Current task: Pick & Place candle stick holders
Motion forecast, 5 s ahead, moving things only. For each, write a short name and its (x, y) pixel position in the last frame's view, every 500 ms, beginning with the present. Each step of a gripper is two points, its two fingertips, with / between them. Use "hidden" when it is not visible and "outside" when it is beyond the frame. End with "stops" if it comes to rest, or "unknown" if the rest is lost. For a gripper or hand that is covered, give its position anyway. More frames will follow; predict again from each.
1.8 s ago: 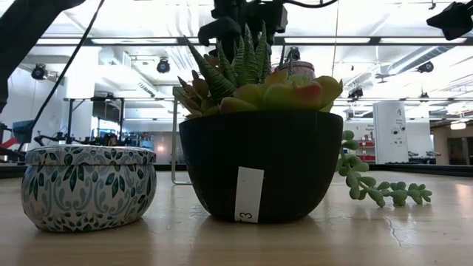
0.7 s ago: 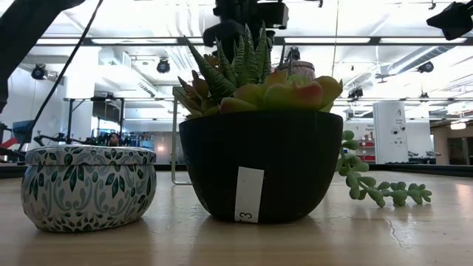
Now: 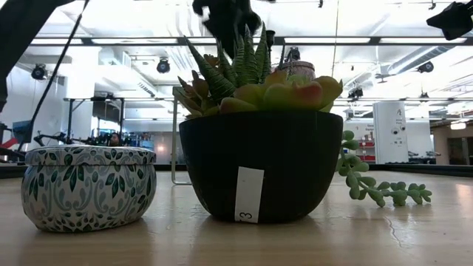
robot's left gripper: (247, 66)/(234, 66) outside outside (60, 40)/outside (156, 20)/outside (121, 32)/outside (119, 40)/outside (102, 86)/(90, 18) (82, 144)/(86, 78) (99, 181)/(111, 135) (104, 213)/(119, 179)

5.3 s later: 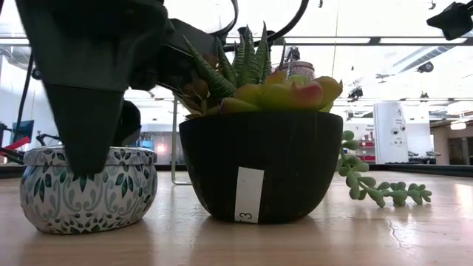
green leaf-patterned candle tin: (89, 190) (90, 189) (91, 188) (92, 187) (92, 184) (89, 183) (96, 177) (113, 122) (136, 43) (183, 31) (203, 59)
robot's left gripper: (94, 215)/(90, 180) (100, 215)/(88, 183) (97, 218)/(80, 206) (119, 217)/(99, 203) (122, 216)/(103, 204) (110, 217)/(92, 210) (121, 208)/(108, 196) (123, 153)/(115, 122) (148, 79)/(147, 33) (185, 58)/(199, 25) (199, 78)/(216, 57)

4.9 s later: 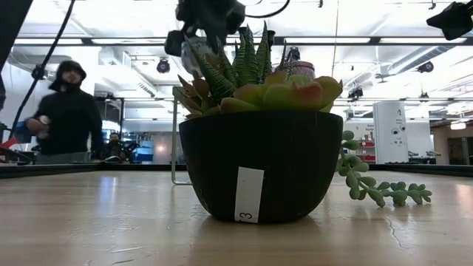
green leaf-patterned candle tin: (201, 57) (212, 65) (208, 75) (208, 78) (208, 78) (208, 78) (207, 78) (209, 78) stops
robot's left gripper: (197, 75)/(214, 53) (207, 82)/(228, 64) (202, 89)/(224, 74) (202, 97)/(224, 80) (202, 97)/(224, 80) (201, 97)/(225, 80) (199, 97)/(223, 79) (198, 97)/(225, 77) (202, 86)/(229, 61) (203, 65)/(229, 38) (218, 29)/outside

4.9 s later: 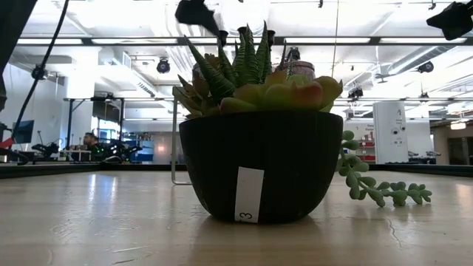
robot's left gripper: (213, 39)/(236, 9) outside outside outside outside outside outside outside outside (110, 42)/(88, 27) (107, 60)/(105, 59)

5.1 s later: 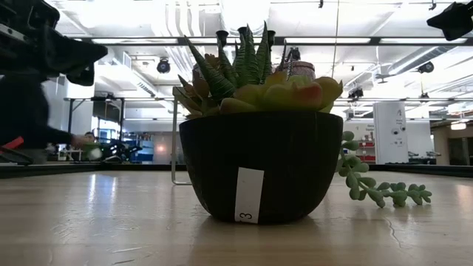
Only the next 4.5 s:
robot's right gripper: outside/(429, 21) outside/(429, 21) outside/(429, 21) outside outside (393, 10)/(368, 31) (385, 53)/(364, 71) (384, 60)/(363, 73) stops

